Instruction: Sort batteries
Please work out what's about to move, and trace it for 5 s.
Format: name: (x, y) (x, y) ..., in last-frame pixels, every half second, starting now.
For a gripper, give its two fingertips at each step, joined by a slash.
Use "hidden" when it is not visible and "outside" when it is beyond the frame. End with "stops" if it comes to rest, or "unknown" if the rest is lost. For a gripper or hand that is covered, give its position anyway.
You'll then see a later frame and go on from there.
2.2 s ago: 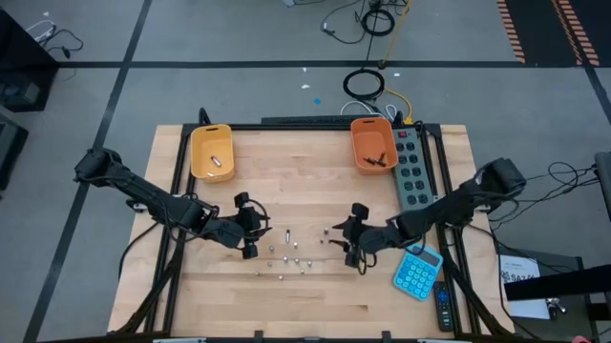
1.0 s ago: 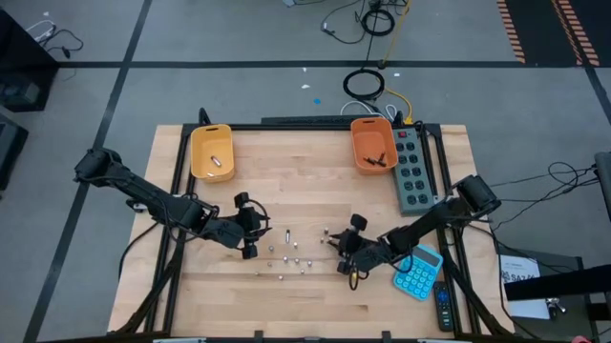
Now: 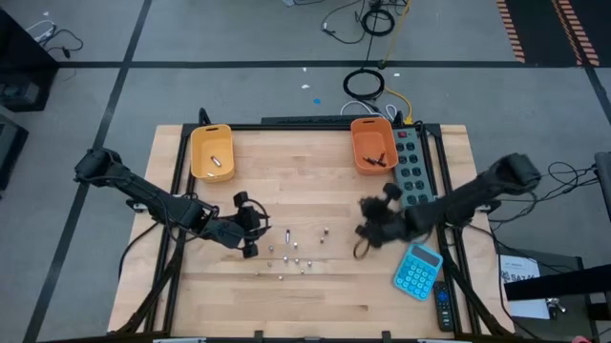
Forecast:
silver battery: (271, 249) (271, 249) (271, 249) (271, 249) (271, 249) (271, 249) hidden hidden hidden (210, 167) (209, 167)
robot's left gripper: (270, 216)/(272, 226) (270, 211)/(273, 220) (270, 227)/(271, 236) (261, 237)/(262, 247) (267, 240)/(269, 253) (274, 241)/(275, 254) (276, 245)/(276, 248) (247, 182)/(249, 185) (216, 156)/(225, 163) (256, 203)/(259, 215) (251, 256)/(252, 269)
robot's right gripper: (360, 198)/(360, 198) (368, 155)/(371, 153) (350, 165)/(357, 156) (332, 216)/(337, 206) (327, 227)/(332, 217) stops

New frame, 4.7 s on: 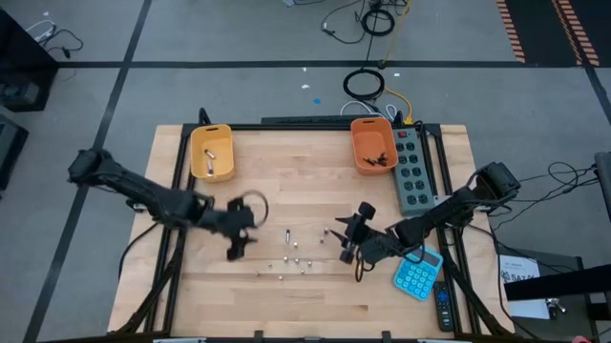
robot's left gripper: (257, 229)/(258, 242) (251, 268)/(253, 281) (249, 266)/(252, 279) (255, 264)/(259, 276) (257, 261)/(261, 273) (257, 265)/(260, 276) (257, 264)/(260, 275) (258, 266)/(260, 275) (257, 271)/(258, 273) (253, 218)/(253, 220) (250, 165)/(250, 166)

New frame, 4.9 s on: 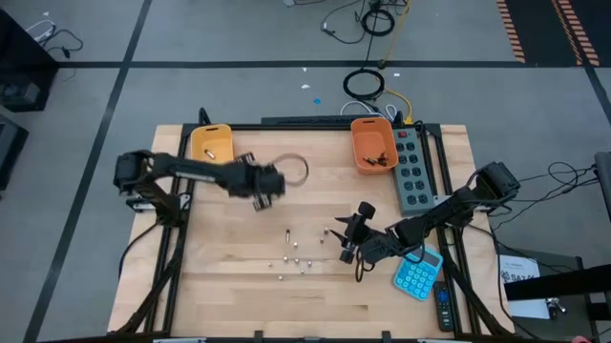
silver battery: (209, 153) hidden hidden (215, 148) (218, 144) (218, 145) (219, 143) (219, 144) hidden hidden hidden
robot's left gripper: (258, 175)/(258, 177) (213, 149)/(218, 154) (245, 175)/(251, 187) (254, 249)/(257, 262) (267, 253)/(271, 266) (274, 259)/(276, 269) (273, 262)/(273, 264) (246, 192)/(247, 193) (221, 158)/(227, 163) (257, 189)/(261, 201) (272, 236)/(273, 251)

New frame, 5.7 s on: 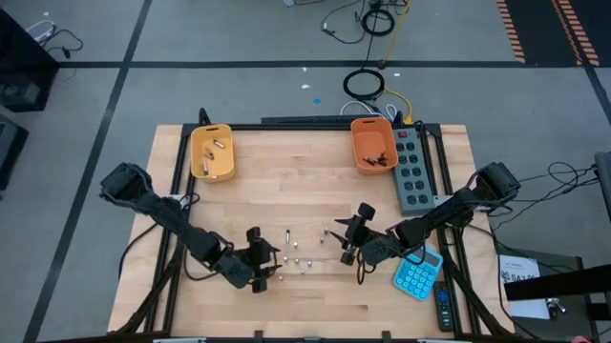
silver battery: (285, 259) (285, 259) (285, 259) (285, 258) hidden hidden hidden hidden (215, 172) stops
robot's left gripper: (280, 251)/(282, 265) (283, 250)/(286, 264) (286, 248)/(290, 262) (289, 255)/(290, 260) (271, 230)/(272, 233) (227, 172)/(230, 174) (225, 161)/(235, 168) (262, 219)/(265, 233) (271, 258)/(272, 274) (282, 269)/(283, 285) (287, 270)/(289, 283)

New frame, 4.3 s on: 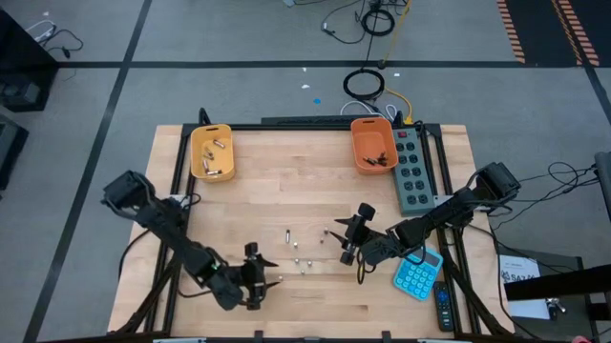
silver battery: (281, 277) (281, 277) (281, 273) (242, 206) (229, 186) (216, 167) stops
robot's left gripper: (279, 266)/(280, 282) (285, 270)/(286, 286) (285, 270)/(286, 272) (246, 202)/(248, 203) (227, 168)/(229, 169) (214, 158)/(223, 159) (253, 175)/(259, 184) (258, 192)/(263, 202) (258, 195)/(263, 205) stops
robot's right gripper: (330, 230)/(334, 220) (330, 231)/(334, 220) (330, 231)/(334, 220) (329, 230)/(334, 220) (329, 230)/(334, 219) (330, 230)/(334, 220) (329, 243)/(331, 232) (319, 232)/(322, 222) (320, 227)/(321, 225) (343, 169)/(344, 168) (358, 151)/(365, 145)

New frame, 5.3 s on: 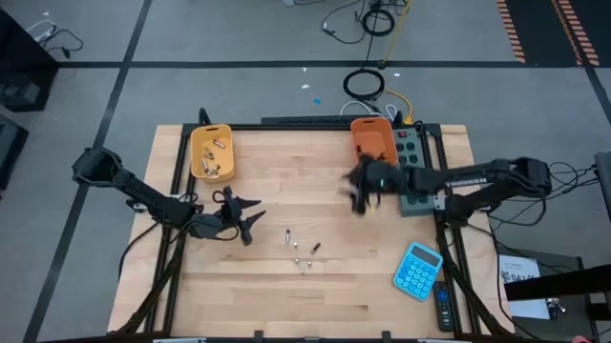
black battery: (316, 248) (316, 248) (316, 248) (314, 246) hidden hidden hidden (376, 152) stops
robot's left gripper: (261, 202)/(266, 212) (262, 198)/(267, 208) (262, 196)/(267, 206) (263, 197)/(267, 207) (263, 199)/(267, 209) (263, 199)/(267, 208) (263, 199)/(267, 208) (266, 208)/(269, 219) (278, 234)/(277, 245) (280, 234)/(280, 245) (282, 217)/(283, 227)
robot's right gripper: (338, 189)/(340, 177) (323, 243)/(322, 231) (312, 254)/(310, 242) (316, 246)/(316, 245) (343, 209)/(343, 209) (364, 166)/(365, 165) (367, 155)/(373, 148) (336, 229)/(336, 217) (330, 246)/(332, 234) (368, 216)/(374, 206) (371, 184)/(379, 176)

